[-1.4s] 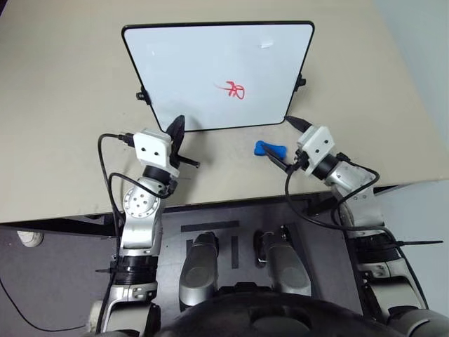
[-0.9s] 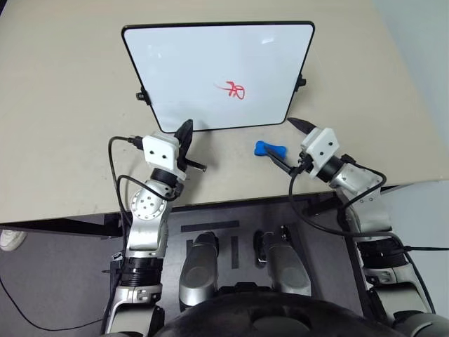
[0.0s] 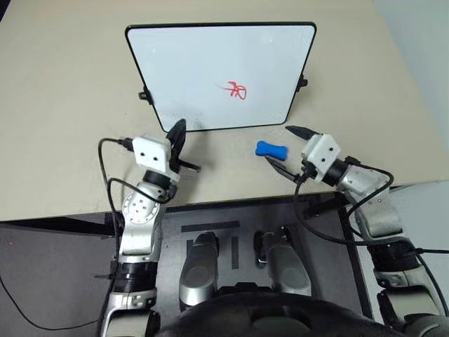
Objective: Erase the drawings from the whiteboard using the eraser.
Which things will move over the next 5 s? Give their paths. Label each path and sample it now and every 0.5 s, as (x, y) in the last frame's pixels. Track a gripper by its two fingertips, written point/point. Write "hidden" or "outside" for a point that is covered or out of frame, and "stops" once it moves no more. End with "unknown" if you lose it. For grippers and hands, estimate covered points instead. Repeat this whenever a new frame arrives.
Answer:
blue bone-shaped eraser: (271, 150) (271, 150) (271, 150) (271, 151) (271, 149) (251, 117) (247, 102) (246, 76) (237, 89) (232, 96) (229, 106)
black-framed whiteboard: (219, 74) (219, 74) (219, 74) (219, 74) (219, 74) (219, 74) (216, 70) (213, 70) (211, 71) stops
left gripper: (183, 119)/(185, 120) (186, 126)/(189, 128) (185, 125)/(188, 127) (185, 120)/(187, 122) (185, 118)/(187, 120) (186, 116)/(188, 118) stops
right gripper: (265, 157)/(285, 127) (262, 168)/(278, 138) (254, 175)/(268, 146) (256, 170)/(268, 147) (263, 154)/(267, 147) (245, 123)/(247, 118) (241, 108)/(242, 104) (238, 83)/(240, 79) (231, 96)/(232, 92) (226, 104)/(227, 99) (224, 113)/(225, 108)

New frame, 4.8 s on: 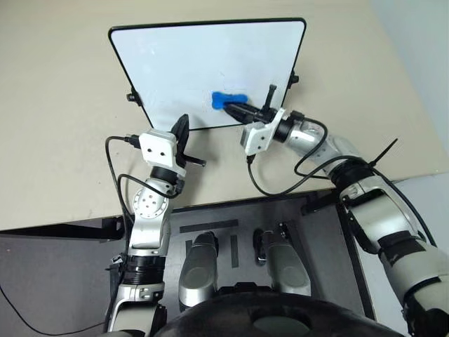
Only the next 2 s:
blue bone-shaped eraser: (229, 100) (227, 102) (222, 95) (243, 125) (264, 151)
right gripper: (223, 108)/(224, 104) (221, 109)/(222, 105) (216, 103)/(218, 99) (236, 132)/(240, 118) (257, 157)/(263, 131)

